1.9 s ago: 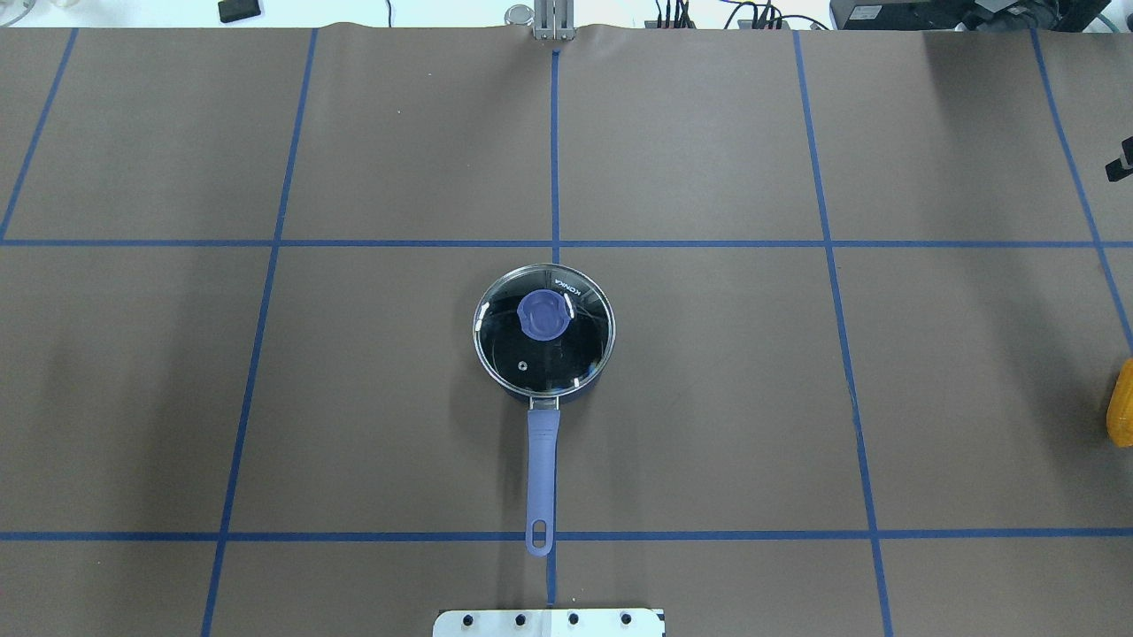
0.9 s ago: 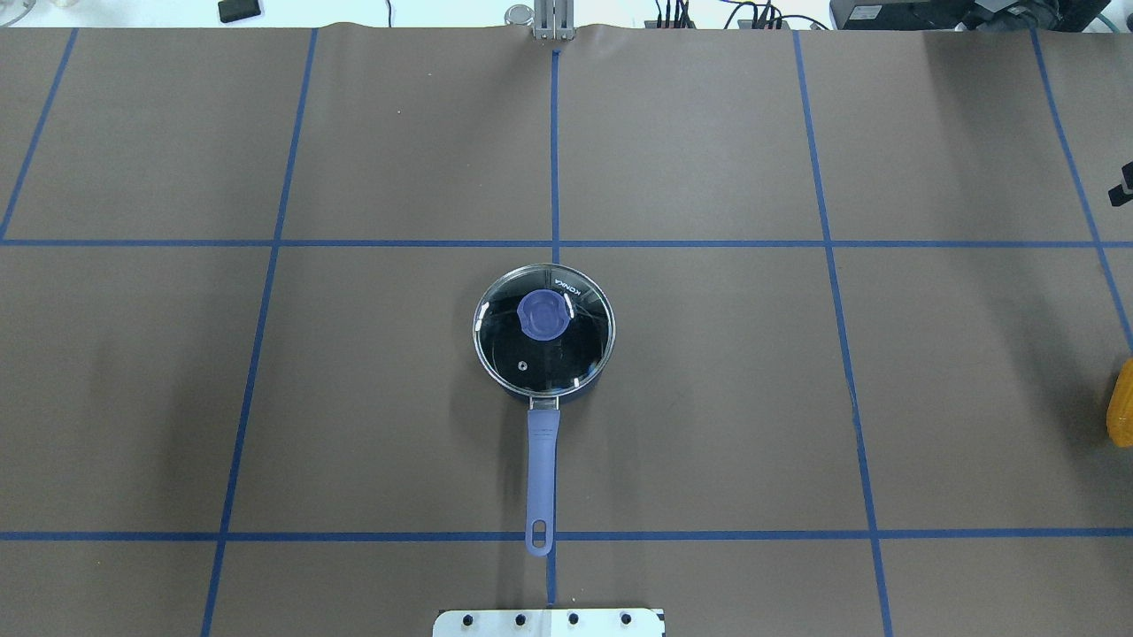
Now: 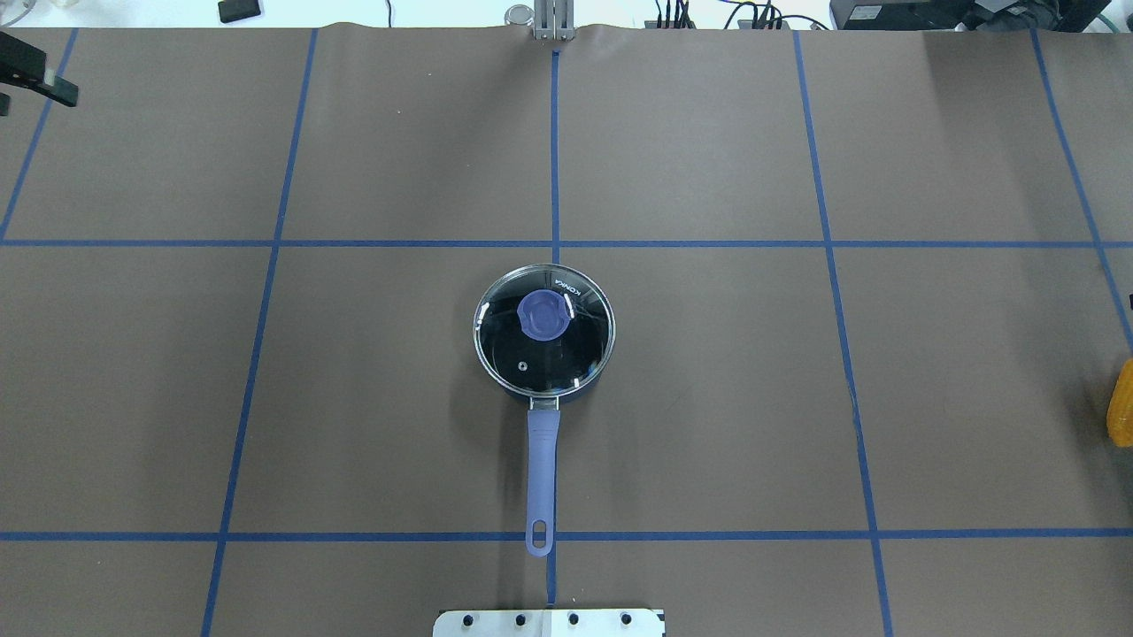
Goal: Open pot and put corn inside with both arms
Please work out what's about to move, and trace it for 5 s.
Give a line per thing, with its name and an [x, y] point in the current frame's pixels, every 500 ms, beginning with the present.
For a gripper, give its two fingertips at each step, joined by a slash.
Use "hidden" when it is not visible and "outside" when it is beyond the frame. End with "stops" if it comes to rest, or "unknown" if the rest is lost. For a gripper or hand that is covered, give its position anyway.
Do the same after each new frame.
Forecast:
yellow corn cob: [1122, 403] [1123, 403] [1124, 403] [1124, 403] hidden hidden hidden hidden hidden [1118, 341] [1098, 275]
robot's left gripper: [4, 107]/[67, 99] [173, 136]/[241, 121] [280, 161]/[353, 143] [333, 180]/[408, 162] [353, 186]/[428, 167] [356, 186]/[431, 168] [360, 184]/[435, 166] [359, 184]/[434, 166] [373, 193]/[448, 176] [424, 220]/[499, 204] [477, 258]/[552, 244]
robot's right gripper: [1131, 303]/outside [1131, 325]/outside [1111, 343]/outside [1099, 355]/outside [1101, 361]/outside [1116, 378]/outside [1124, 395]/outside [1130, 400]/outside [1122, 391]/outside [1095, 331]/[1118, 338] [1065, 248]/[1089, 257]

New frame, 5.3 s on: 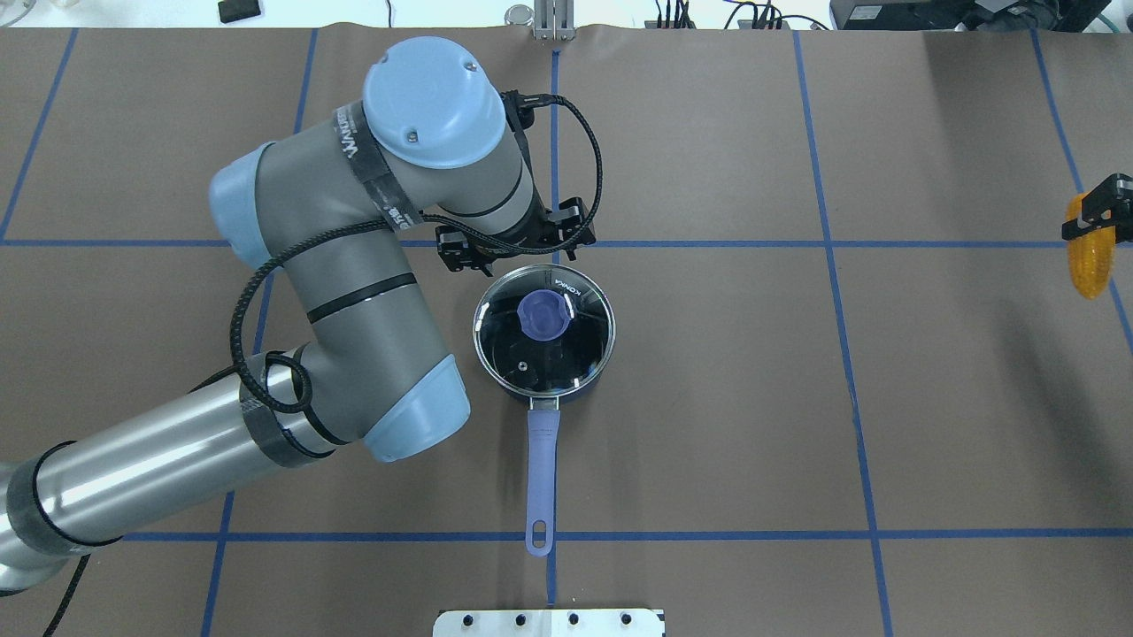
glass lid with blue knob: [544, 329] [544, 329] [544, 329] [545, 329] [549, 328] [546, 318] [467, 294] [358, 285] [262, 295] [175, 308] [136, 322]
yellow corn cob: [1089, 246] [1084, 231] [1079, 216] [1077, 212] [1074, 203] [1063, 186] [991, 155] [879, 144] [770, 165] [683, 222] [617, 289]
robot's left gripper: [501, 272]/[576, 258] [508, 300]/[580, 288] [510, 315]/[579, 306] [520, 317]/[574, 310] [524, 316]/[570, 310] [523, 303]/[570, 298] [435, 270]/[485, 269] [325, 257]/[374, 262] [235, 276]/[280, 284] [141, 285]/[183, 297] [104, 305]/[142, 318]
robot's right gripper: [1060, 221]/[1083, 230] [1054, 206]/[1078, 215] [1051, 202]/[1075, 211] [1049, 199]/[1073, 208] [1049, 194]/[1073, 203] [1035, 173]/[1060, 183] [970, 125]/[998, 135] [842, 124]/[871, 137] [747, 144]/[776, 157] [663, 200]/[692, 212] [601, 261]/[630, 272]

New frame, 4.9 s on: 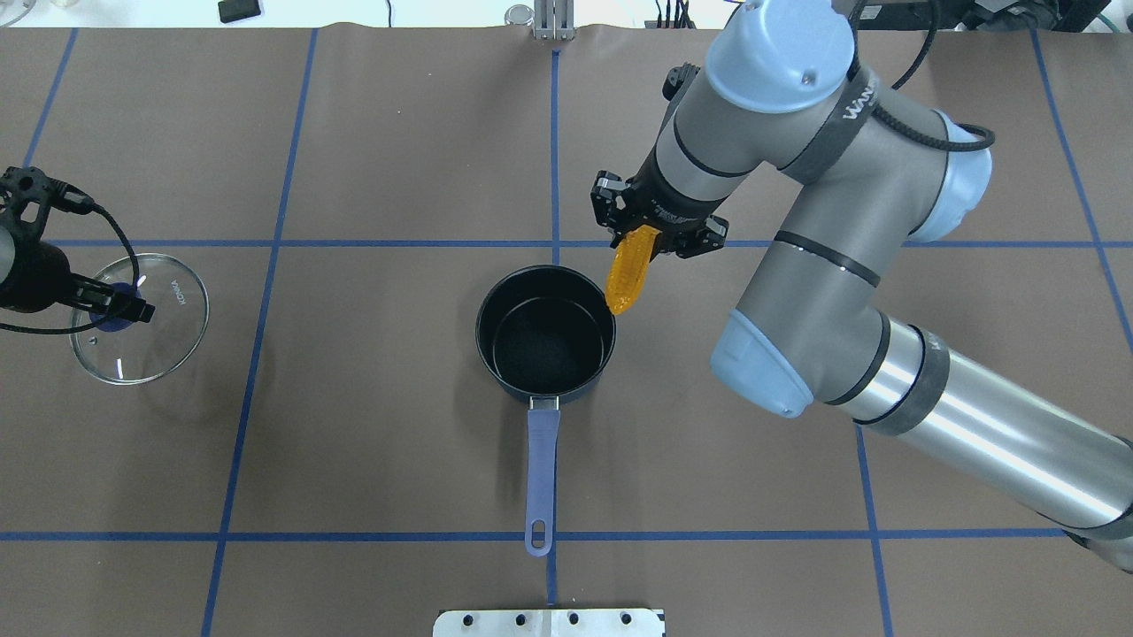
yellow corn cob: [630, 269] [588, 334] [580, 358] [576, 362] [574, 367] [569, 372] [563, 373] [559, 359] [552, 334] [542, 330] [532, 339]
robot's left gripper: [111, 300]/[150, 313] [96, 313]/[133, 326] [94, 315]/[130, 328] [97, 314]/[132, 326] [97, 314]/[133, 326] [97, 313]/[134, 326] [82, 308]/[138, 328] [75, 310]/[130, 329] [63, 315]/[118, 335] stops
robot's right gripper: [616, 243]/[645, 254] [575, 306]/[605, 315] [569, 328]/[598, 336] [566, 329]/[595, 338] [564, 335]/[593, 343] [562, 341]/[591, 348] [556, 342]/[585, 350] [545, 333]/[574, 340] [542, 298]/[570, 306] [539, 305]/[567, 312] [523, 311]/[579, 324]

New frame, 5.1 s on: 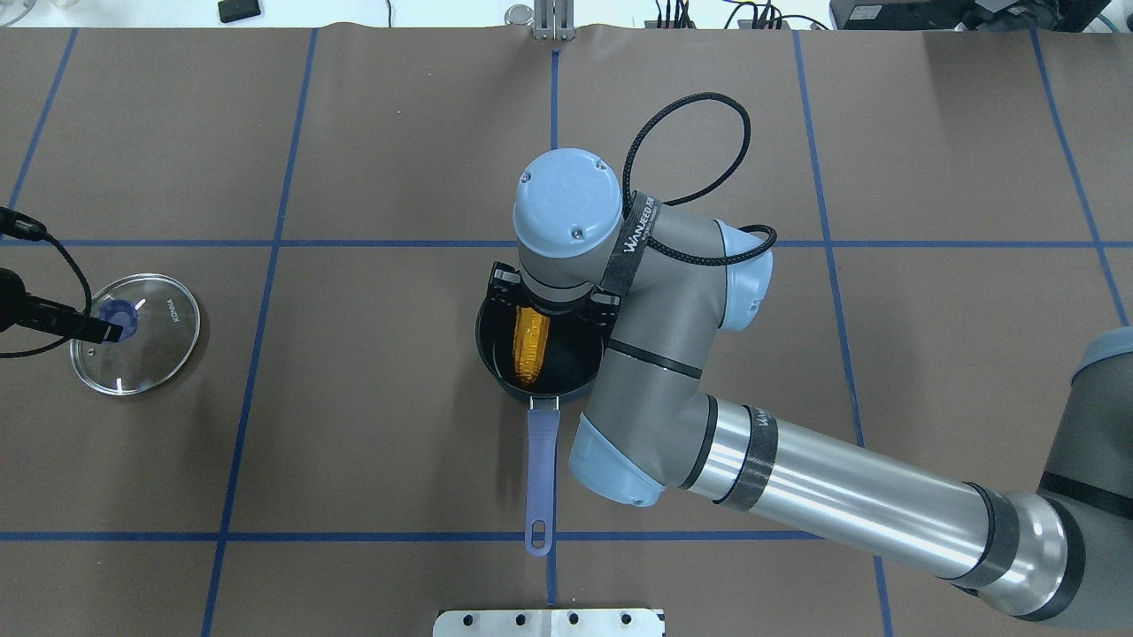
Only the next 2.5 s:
robot's left gripper: [61, 314]/[116, 333] [8, 284]/[62, 299] outside outside outside outside
robot's right gripper: [521, 307]/[585, 321] [595, 211]/[665, 220] [816, 108]/[884, 111] [1039, 103]/[1103, 111] outside outside

